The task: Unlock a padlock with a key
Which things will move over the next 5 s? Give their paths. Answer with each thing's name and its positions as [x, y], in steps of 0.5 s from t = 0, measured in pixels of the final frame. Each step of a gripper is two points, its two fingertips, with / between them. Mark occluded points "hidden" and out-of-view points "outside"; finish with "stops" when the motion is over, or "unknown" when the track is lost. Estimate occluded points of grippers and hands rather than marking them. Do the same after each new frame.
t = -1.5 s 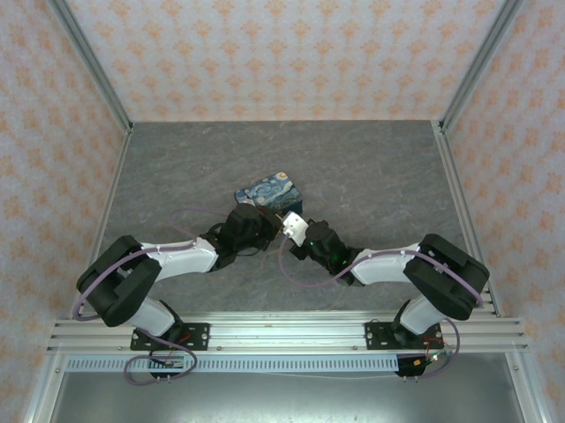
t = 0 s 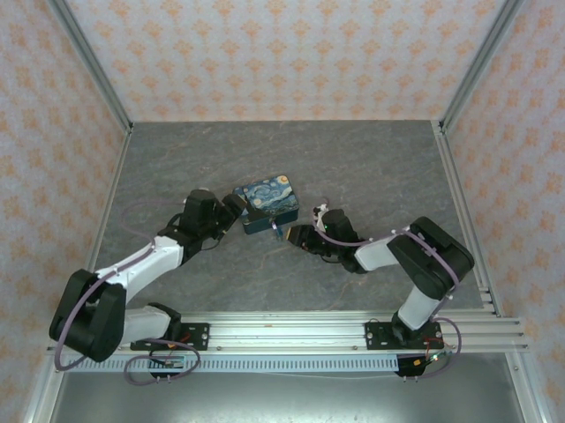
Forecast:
small blue padlock with key: [277, 231] [277, 231] [275, 232] [278, 232] [276, 232] [275, 231] [282, 225] [287, 222] stops
robot's left gripper: [231, 217]/[245, 201] [237, 217]/[252, 205] [243, 219]/[256, 208] [251, 217]/[262, 209] [252, 217]/[262, 209] [251, 217]/[262, 209] [250, 219]/[260, 211] [245, 224]/[259, 214] [230, 229]/[248, 217] stops
robot's right gripper: [284, 238]/[291, 238] [282, 233]/[294, 229] [272, 230]/[283, 225] [270, 231]/[278, 226] [273, 232]/[277, 229] [277, 230]/[277, 230] [285, 222]/[285, 222] [289, 219]/[289, 219] [297, 223]/[303, 221] [289, 223]/[298, 222] [282, 216]/[292, 215]

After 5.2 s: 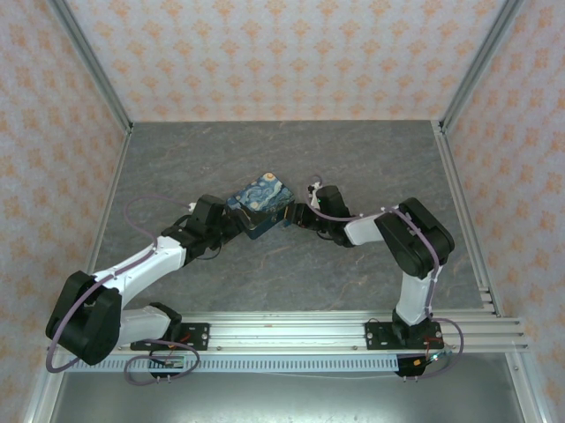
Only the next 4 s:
small blue padlock with key: [287, 220] [294, 222] [320, 227] [334, 243] [329, 238] [325, 234] stops
robot's left gripper: [227, 230]/[246, 218] [226, 231]/[245, 219] [223, 230]/[242, 218] [220, 230]/[240, 217] [217, 230]/[237, 218] [195, 221]/[220, 206] [152, 209]/[185, 198] [162, 205]/[195, 203] [170, 200]/[201, 198]
robot's right gripper: [283, 215]/[291, 214] [289, 218]/[293, 217] [323, 218]/[327, 218] [328, 233]/[331, 233] [317, 225]/[327, 224] [341, 200]/[363, 197] [379, 209]/[410, 212] [379, 198]/[410, 200] [377, 193]/[407, 194]

